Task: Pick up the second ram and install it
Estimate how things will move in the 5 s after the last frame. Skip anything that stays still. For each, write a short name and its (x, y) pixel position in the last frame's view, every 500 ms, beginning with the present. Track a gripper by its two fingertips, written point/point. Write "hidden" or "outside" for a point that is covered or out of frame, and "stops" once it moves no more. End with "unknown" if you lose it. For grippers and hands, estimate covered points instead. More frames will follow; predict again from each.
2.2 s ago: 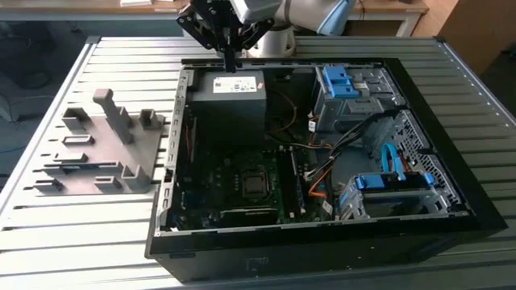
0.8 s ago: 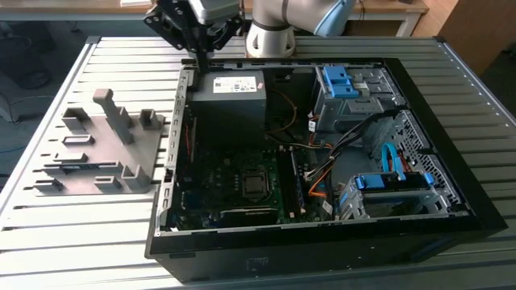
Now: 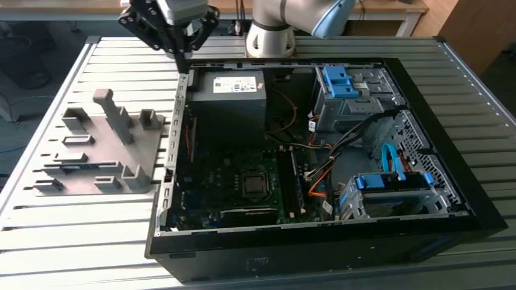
gripper: (185, 72)/(185, 72) (175, 73)/(175, 73) (167, 73)/(167, 73) (157, 74)/(157, 74) (149, 74)/(148, 74) (139, 75)/(139, 75) (131, 75)/(130, 75) (121, 75)/(121, 75) (113, 76)/(113, 76) (104, 76)/(104, 76) (95, 76)/(95, 76)

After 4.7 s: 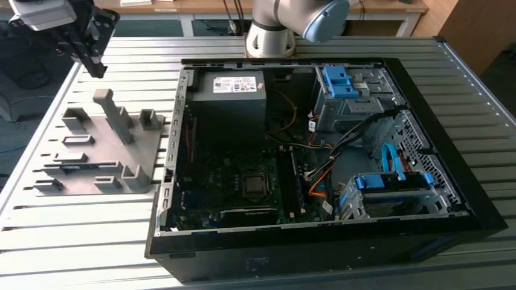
gripper: (101, 76)/(100, 76) (92, 77)/(92, 77) (87, 79)/(87, 79) (86, 83)/(86, 83) (83, 87)/(83, 87) (79, 89)/(79, 89) (75, 92)/(75, 92) (71, 94)/(71, 94) (67, 96)/(67, 96) (64, 98)/(64, 98) (62, 100)/(61, 100)

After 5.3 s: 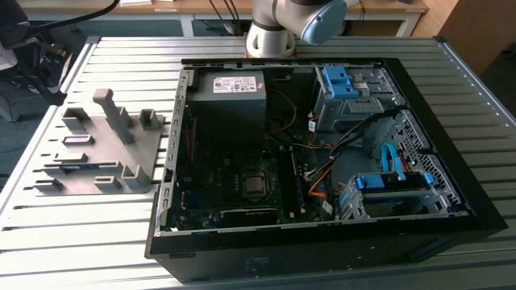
gripper: (61, 103)/(61, 103) (62, 107)/(62, 107) (62, 110)/(62, 110) (63, 113)/(63, 113) (65, 117)/(65, 117) (67, 122)/(67, 122) (67, 126)/(67, 126) (69, 130)/(69, 130) (63, 134)/(63, 134) (63, 137)/(63, 136) (66, 140)/(66, 140)

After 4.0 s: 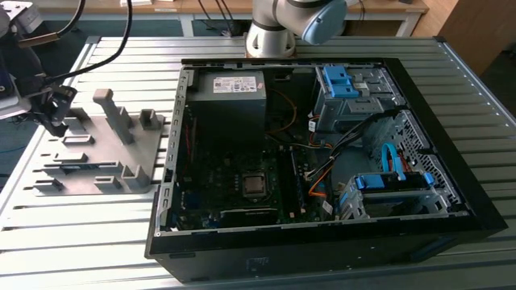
gripper: (63, 134)/(63, 134) (63, 137)/(63, 136) (66, 140)/(66, 140) (65, 143)/(65, 143) (65, 146)/(65, 146) (68, 149)/(68, 149) (70, 152)/(70, 152) (73, 155)/(73, 155) (75, 157)/(75, 157) stops

